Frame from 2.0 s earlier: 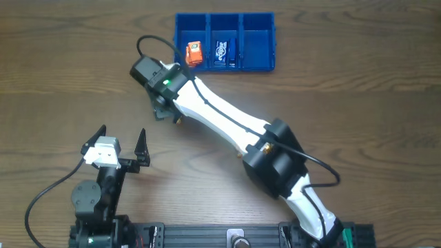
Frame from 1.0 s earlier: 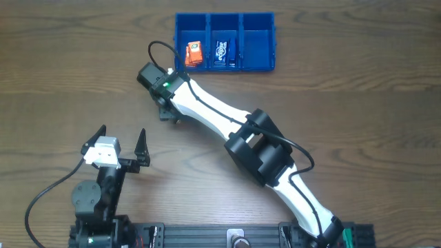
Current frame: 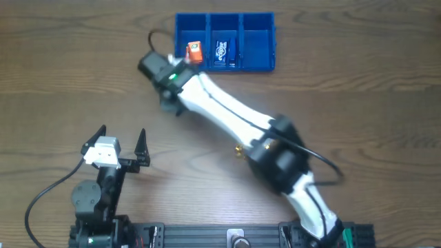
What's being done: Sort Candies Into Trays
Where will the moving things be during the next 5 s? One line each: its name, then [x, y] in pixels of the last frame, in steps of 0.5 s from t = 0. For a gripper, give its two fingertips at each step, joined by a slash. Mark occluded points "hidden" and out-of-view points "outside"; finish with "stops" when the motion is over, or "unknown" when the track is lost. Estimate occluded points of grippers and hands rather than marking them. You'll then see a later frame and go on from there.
robot's right gripper: [179, 92]/[184, 92] [256, 21]/[261, 22] [256, 31]/[261, 32] [250, 34]/[266, 35] [237, 50]/[266, 50] [221, 131]/[247, 129] [227, 143]/[250, 143] [229, 143]/[249, 144] [231, 144]/[246, 144] [234, 145]/[239, 145] [246, 81]/[252, 82]

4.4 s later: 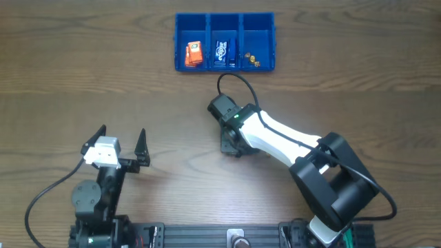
robot's right gripper: [234, 145]/[239, 145] [240, 108]/[246, 109] [254, 29]/[260, 29] [261, 28]/[266, 28] [253, 27]/[272, 28] [250, 69]/[271, 69] [260, 141]/[279, 142] [258, 140]/[276, 142] [259, 142]/[274, 143] [264, 142]/[269, 142] [257, 86]/[263, 86]

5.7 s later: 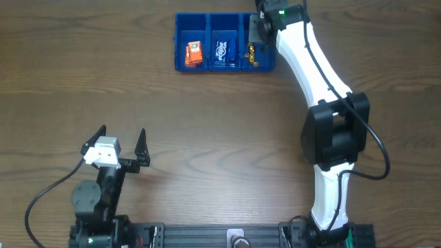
robot's right gripper: [263, 27]/[268, 27] [252, 27]/[275, 29] [274, 21]/[310, 22] [331, 53]/[378, 60] [316, 120]/[357, 122] [308, 121]/[347, 120] [298, 126]/[336, 123] stops

